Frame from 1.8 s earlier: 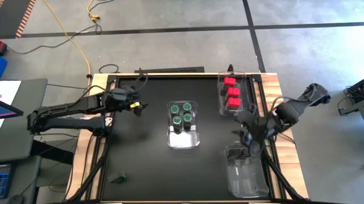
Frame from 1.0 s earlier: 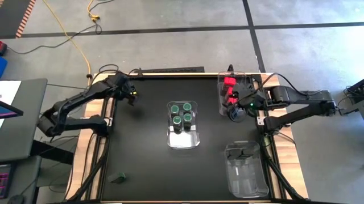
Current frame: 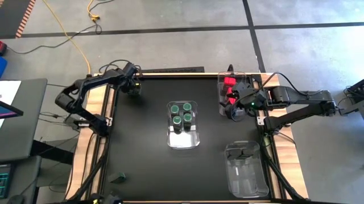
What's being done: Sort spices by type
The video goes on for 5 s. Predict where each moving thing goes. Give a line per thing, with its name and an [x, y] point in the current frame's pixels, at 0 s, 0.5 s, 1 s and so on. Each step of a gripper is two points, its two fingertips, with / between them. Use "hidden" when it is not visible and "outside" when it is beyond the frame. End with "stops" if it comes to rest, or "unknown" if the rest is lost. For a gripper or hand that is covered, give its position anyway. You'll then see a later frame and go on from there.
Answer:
dark green spice box: [133, 91] [134, 91] [135, 91] [135, 91] [137, 91] [150, 104] [158, 115] [171, 117] [175, 117] stops
robot's left gripper: [125, 89]/[136, 92] [128, 92]/[138, 95] [129, 89]/[139, 93] [132, 89]/[136, 92] [137, 90]/[139, 92] [148, 103]/[149, 106] [155, 113]/[157, 117] [165, 118]/[166, 122] [168, 121]/[169, 125] [171, 119]/[171, 123] [171, 117]/[172, 122]
robot's right gripper: [219, 104]/[226, 96] [219, 104]/[226, 96] [219, 104]/[226, 96] [219, 104]/[226, 96] [220, 105]/[226, 97] [212, 116]/[217, 106] [182, 127]/[183, 115] [171, 128]/[171, 115] [171, 124]/[172, 111] [171, 122]/[172, 110] [171, 120]/[171, 114]

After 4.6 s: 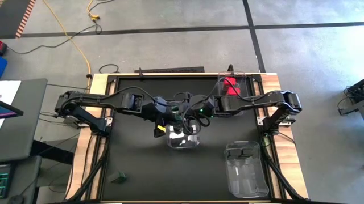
dark green spice box: [176, 117] [177, 118] [178, 119] [181, 118] [187, 116] [191, 114] [187, 112] stops
robot's left gripper: [171, 119]/[171, 123] [171, 117]/[172, 122] [171, 115]/[172, 122] [167, 107]/[169, 117] [163, 106]/[165, 115] [178, 110]/[178, 121] [180, 107]/[179, 117] [185, 109]/[185, 118] [189, 113]/[188, 118] stops
robot's right gripper: [171, 122]/[172, 111] [171, 120]/[171, 114] [172, 120]/[172, 114] [187, 112]/[187, 106] [210, 117]/[213, 110] [194, 114]/[195, 107] [190, 111]/[191, 104] [187, 113]/[188, 106] [187, 113]/[188, 106] [187, 114]/[188, 105] [187, 117]/[188, 105]

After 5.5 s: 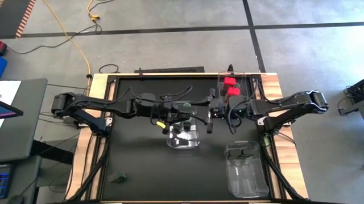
dark green spice box: [184, 112] [175, 112] [174, 111] [173, 110] [173, 109] [173, 109] [174, 110] [179, 116] [212, 124] [240, 146] [246, 160]
robot's left gripper: [187, 114]/[186, 119] [174, 112]/[174, 118] [172, 109]/[172, 115] [172, 109]/[172, 115] [172, 109]/[172, 114] [174, 109]/[173, 114] [173, 109]/[173, 115] [173, 105]/[174, 115] [173, 104]/[173, 115] [173, 108]/[173, 119] [173, 117]/[173, 128]
robot's right gripper: [189, 116]/[190, 105] [190, 120]/[191, 109] [178, 119]/[178, 107] [174, 116]/[175, 104] [174, 113]/[175, 101] [175, 112]/[176, 104] [175, 111]/[176, 105] [176, 111]/[176, 105] [208, 115]/[210, 108] [245, 151]/[246, 144] [252, 169]/[251, 162]

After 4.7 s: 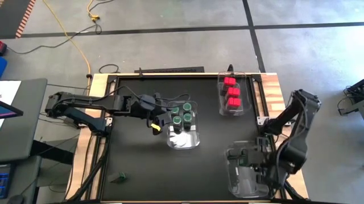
robot's left gripper: [173, 111]/[173, 122] [173, 119]/[173, 130] [173, 119]/[173, 130] [173, 119]/[173, 130] [173, 119]/[173, 130] [173, 119]/[173, 130] [173, 119]/[173, 130] [173, 119]/[173, 130] [173, 119]/[173, 130] [173, 119]/[173, 130] [161, 125]/[164, 134]
robot's right gripper: [249, 164]/[249, 157] [251, 169]/[251, 162] [251, 168]/[250, 161] [250, 168]/[249, 161] [250, 169]/[249, 162] [250, 169]/[249, 162] [250, 168]/[249, 161] [251, 167]/[250, 159] [251, 169]/[250, 158] [248, 167]/[249, 156] [222, 156]/[226, 147]

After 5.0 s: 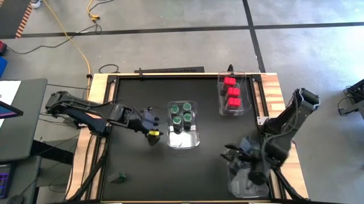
dark green spice box: [117, 178] [117, 178] [117, 178] [117, 178] hidden hidden [148, 169] [173, 176] [179, 178] [179, 177] hidden
robot's left gripper: [161, 125]/[164, 134] [133, 152]/[136, 161] [108, 167]/[112, 176] [110, 173]/[113, 184] [110, 173]/[113, 184] [110, 178]/[111, 183] [137, 167]/[139, 171] [164, 167]/[168, 171] [169, 181]/[173, 186] [167, 181]/[172, 184] [170, 177]/[176, 180]
robot's right gripper: [222, 156]/[226, 147] [199, 149]/[203, 141] [196, 146]/[201, 138] [196, 146]/[201, 138] [196, 146]/[201, 138] [197, 148]/[202, 140] [213, 142]/[218, 134] [229, 135]/[232, 125] [237, 133]/[239, 123] stops

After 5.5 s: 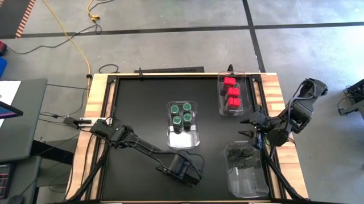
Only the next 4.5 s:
robot's left gripper: [170, 176]/[179, 181] [169, 168]/[174, 177] [176, 143]/[178, 153] [162, 131]/[162, 141] [151, 122]/[151, 131] [148, 118]/[148, 127] [144, 120]/[143, 129] stops
robot's right gripper: [239, 134]/[240, 123] [238, 134]/[239, 124] [228, 142]/[230, 131] [216, 142]/[219, 132] [198, 143]/[201, 132] [189, 153]/[187, 140] [188, 158]/[186, 145] [189, 164]/[187, 151] [186, 175]/[180, 165] [182, 180]/[174, 172]

